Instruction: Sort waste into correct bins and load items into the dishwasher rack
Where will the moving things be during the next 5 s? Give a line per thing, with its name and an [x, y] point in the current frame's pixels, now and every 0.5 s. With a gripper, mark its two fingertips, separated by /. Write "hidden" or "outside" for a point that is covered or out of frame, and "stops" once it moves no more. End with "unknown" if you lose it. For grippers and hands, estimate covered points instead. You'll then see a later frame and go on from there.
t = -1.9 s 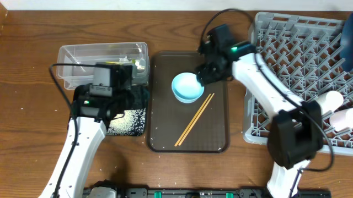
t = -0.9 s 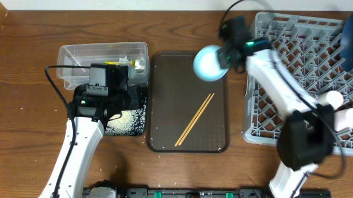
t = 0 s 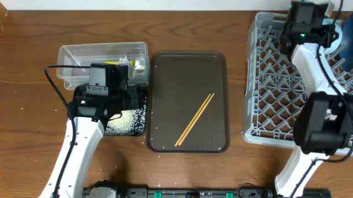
light blue bowl: [329, 36] [312, 48] [296, 58] [296, 58] [296, 58] [296, 58] [296, 58] [296, 58] hidden hidden [296, 58]
wooden chopstick: [196, 119] [196, 119] [196, 119] [196, 119] [198, 120] [201, 122] [211, 115] [229, 91] [255, 82] [254, 94] [254, 94]
robot's right gripper: [334, 40]/[334, 40] [313, 56]/[313, 56] [287, 67]/[304, 67] [213, 73]/[227, 73] [197, 111]/[207, 112] [199, 114]/[206, 115] [210, 114]/[210, 114] [228, 88]/[228, 88] [264, 76]/[264, 76] [257, 73]/[267, 74] [206, 79]/[218, 79]

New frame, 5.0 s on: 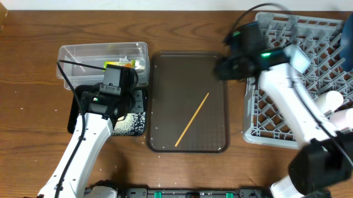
wooden chopstick: [192, 120] [192, 120] [199, 114] [244, 65] [258, 76] [258, 81] stops
robot's left gripper: [130, 100]/[144, 99] [130, 100]/[144, 99] [130, 100]/[144, 99] [130, 100]/[144, 99] [130, 100]/[144, 99] [125, 94]/[143, 93] [114, 93]/[134, 91] [98, 107]/[125, 105] [87, 118]/[117, 117] stops
robot's right gripper: [210, 76]/[222, 75] [187, 116]/[199, 115] [199, 111]/[199, 111] [246, 56]/[246, 56] [262, 76]/[262, 76] [259, 70]/[269, 71] [257, 64]/[271, 66] [266, 63]/[293, 67] [265, 109]/[296, 114] [264, 126]/[295, 132] [271, 117]/[305, 121]

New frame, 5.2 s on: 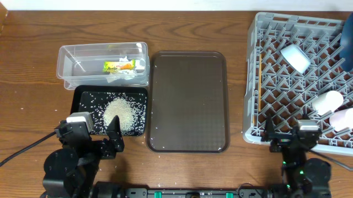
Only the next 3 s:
robot's left gripper: [87, 118]/[117, 117] [87, 119]/[117, 117] [87, 119]/[117, 117] [87, 122]/[118, 120] [96, 114]/[122, 112] stops
robot's right gripper: [269, 112]/[302, 113] [264, 111]/[294, 113] stops

